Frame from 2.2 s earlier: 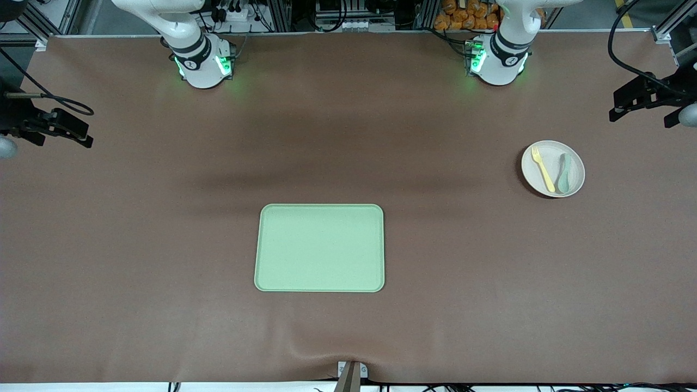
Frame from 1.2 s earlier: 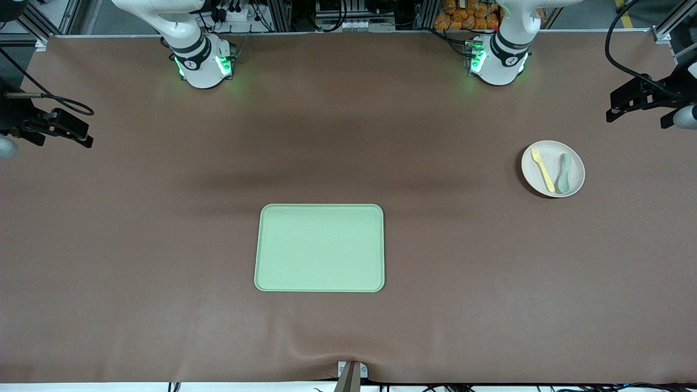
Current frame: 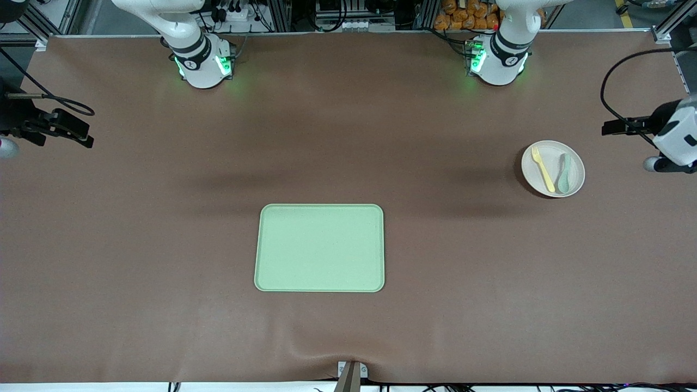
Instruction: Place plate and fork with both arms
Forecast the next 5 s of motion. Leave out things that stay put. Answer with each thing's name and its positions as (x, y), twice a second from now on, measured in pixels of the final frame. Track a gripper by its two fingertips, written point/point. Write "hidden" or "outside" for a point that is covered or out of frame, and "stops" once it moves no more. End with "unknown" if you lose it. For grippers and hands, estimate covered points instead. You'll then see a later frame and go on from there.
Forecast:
round beige plate: (553, 169) (553, 169) (553, 169) (553, 169) (553, 169) (553, 169) (553, 169) (551, 172) (547, 180) (540, 196) (507, 215)
yellow fork: (542, 170) (542, 170) (542, 170) (542, 170) (542, 170) (542, 170) (542, 170) (542, 172) (539, 180) (532, 198) (500, 217)
grey-green spoon: (564, 173) (564, 173) (564, 173) (564, 173) (564, 173) (564, 173) (564, 173) (564, 176) (560, 183) (555, 199) (524, 215)
robot's left gripper: (605, 132)/(644, 130) (608, 157)/(641, 156) (592, 168)/(619, 170) (587, 170)/(613, 173) (579, 173)/(604, 176) (574, 173)/(599, 177) (573, 175)/(591, 177) (575, 178)/(579, 179) (573, 182)/(574, 183) (568, 196)/(570, 197) (563, 214)/(565, 214)

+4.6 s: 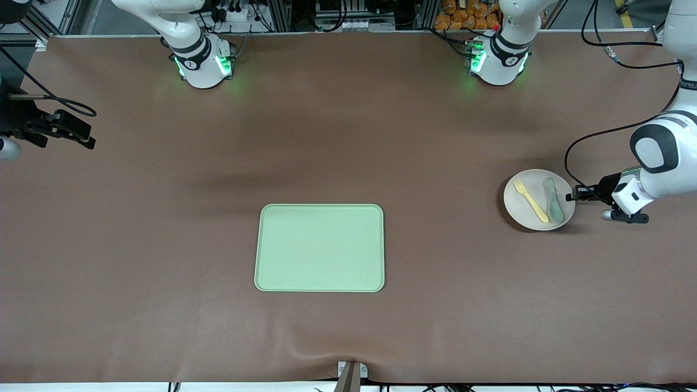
round beige plate: (539, 199) (501, 218) (453, 235) (388, 251) (346, 257) (334, 253) (327, 248) stops
yellow fork: (530, 201) (494, 220) (447, 239) (382, 255) (340, 262) (329, 257) (322, 253) stops
grey-green spoon: (554, 201) (518, 217) (471, 233) (404, 246) (360, 251) (349, 247) (342, 242) stops
robot's left gripper: (568, 199)/(569, 199) (559, 217)/(561, 217) (481, 226)/(483, 225) (404, 243)/(405, 243) (367, 243)/(368, 243) (362, 239)/(364, 238) (351, 233)/(353, 233) (349, 245)/(365, 238) (389, 257)/(416, 244) (475, 252)/(504, 236) (530, 213)/(563, 203)
robot's right gripper: (47, 142)/(92, 144) (47, 142)/(91, 144) (47, 143)/(92, 145) (48, 143)/(92, 145) (48, 143)/(92, 145) (48, 144)/(93, 146) (53, 149)/(96, 151) (48, 148)/(91, 151) (78, 162)/(119, 160) (168, 209)/(204, 198) (227, 252)/(259, 236)

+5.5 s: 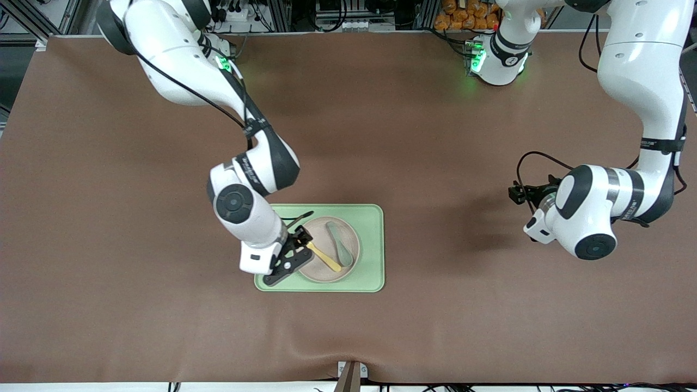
yellow fork: (320, 254) (320, 254) (320, 254) (320, 254) (320, 254) (319, 256) (315, 256) (294, 257) (278, 256) stops
robot's left gripper: (515, 183)/(548, 177) (511, 172)/(542, 166) (505, 148)/(537, 142) (521, 126)/(555, 119) (530, 84)/(568, 77) (541, 71)/(583, 66) (576, 75)/(624, 71) (630, 88)/(695, 86) (638, 135)/outside (574, 148)/(625, 154) (557, 135)/(606, 141)
robot's right gripper: (277, 264)/(304, 246) (299, 265)/(318, 251) (308, 259)/(323, 248) (311, 258)/(325, 246) (314, 258)/(327, 247) (320, 255)/(324, 252) (314, 254)/(318, 251) (276, 262)/(281, 261) (271, 254)/(276, 254) (269, 253)/(280, 253) (235, 251)/(268, 252)

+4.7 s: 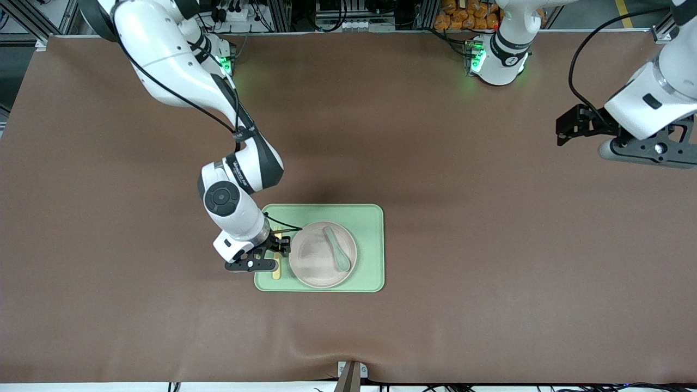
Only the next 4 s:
robot's left gripper: (560, 142)/(609, 148) (560, 135)/(608, 141) (578, 135)/(628, 138) (582, 106)/(634, 108) (588, 84)/(641, 89) (591, 80)/(644, 85) (593, 78)/(645, 83) (593, 83)/(644, 87) (600, 90)/(652, 94)
robot's right gripper: (263, 252)/(282, 251) (218, 254)/(251, 256) (177, 248)/(212, 250) (123, 233)/(161, 236) (84, 195)/(127, 197) (45, 141)/(92, 143) (57, 138)/(102, 140) (47, 148)/(94, 148) (43, 148)/(90, 148)

